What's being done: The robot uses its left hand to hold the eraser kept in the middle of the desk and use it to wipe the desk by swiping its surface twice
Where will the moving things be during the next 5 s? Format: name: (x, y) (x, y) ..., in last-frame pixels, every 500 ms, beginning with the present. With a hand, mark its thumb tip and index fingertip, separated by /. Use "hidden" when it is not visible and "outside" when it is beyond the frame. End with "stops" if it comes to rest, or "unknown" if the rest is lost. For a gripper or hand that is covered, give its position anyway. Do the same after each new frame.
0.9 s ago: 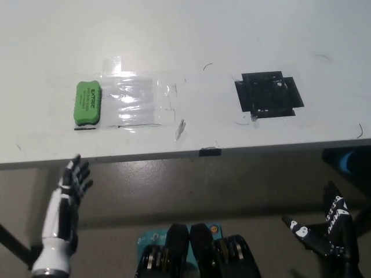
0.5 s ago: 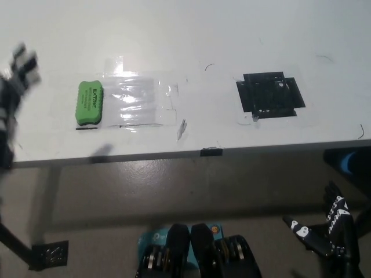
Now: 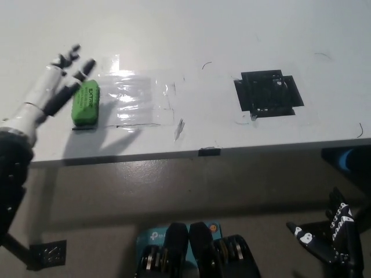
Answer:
green eraser: (88, 103) (86, 100) (77, 90) (75, 89) (79, 96) (76, 95) (114, 94) (168, 96) (216, 98) (236, 100) (227, 98)
left robot hand: (93, 61)/(78, 46) (136, 120)/(110, 98) (130, 134)/(104, 98) (128, 134)/(107, 104) (134, 140)/(108, 105) (130, 136)/(104, 102) (158, 120)/(136, 94) (200, 115)/(183, 93) (253, 134)/(237, 104) (276, 146)/(256, 111) (267, 145)/(247, 110)
right robot hand: (288, 224)/(336, 188) (288, 224)/(336, 189) (288, 224)/(336, 188) (289, 222)/(337, 187) (294, 221)/(345, 187) (297, 222)/(349, 188) (297, 223)/(347, 189) (297, 218)/(348, 184) (306, 209)/(355, 176) (311, 197)/(366, 173) (315, 198)/(369, 180)

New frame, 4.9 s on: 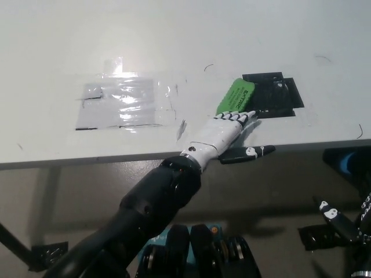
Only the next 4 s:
green eraser: (236, 100) (193, 93) (150, 88) (104, 92) (73, 97) (67, 103) (75, 108) stops
left robot hand: (275, 148)/(255, 112) (235, 135)/(214, 102) (194, 124)/(173, 94) (150, 121)/(126, 94) (120, 124)/(94, 98) (117, 119)/(91, 92) (132, 87)/(105, 45) (115, 111)/(90, 49) (136, 225)/(130, 192)
right robot hand: (314, 197)/(369, 178) (316, 202)/(370, 185) (317, 206)/(370, 190) (318, 207)/(370, 192) (319, 209)/(370, 196) (320, 211)/(370, 200) (322, 213)/(370, 204) stops

